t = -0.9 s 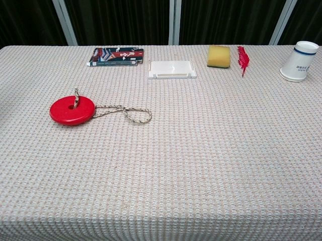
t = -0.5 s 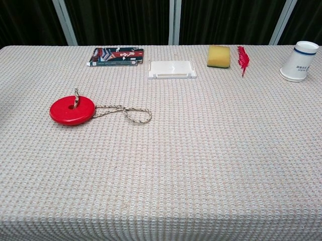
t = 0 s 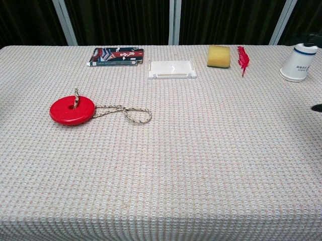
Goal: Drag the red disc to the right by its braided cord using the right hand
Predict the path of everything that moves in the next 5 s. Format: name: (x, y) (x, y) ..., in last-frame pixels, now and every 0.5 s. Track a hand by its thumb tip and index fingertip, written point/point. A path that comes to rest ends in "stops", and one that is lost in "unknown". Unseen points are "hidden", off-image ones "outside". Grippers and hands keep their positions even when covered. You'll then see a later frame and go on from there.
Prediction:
red disc with braided cord: (72, 110) (72, 110) (72, 110) (72, 110) (73, 111) (77, 112) (115, 113) (221, 109) (291, 106) (308, 105) (308, 105)
right robot hand: (312, 108)/(304, 45) (182, 116)/(154, 68) (143, 133)/(120, 90) (138, 142)/(118, 99) (137, 142)/(120, 103) (151, 126)/(145, 113) (192, 104)/(191, 101) outside outside outside outside

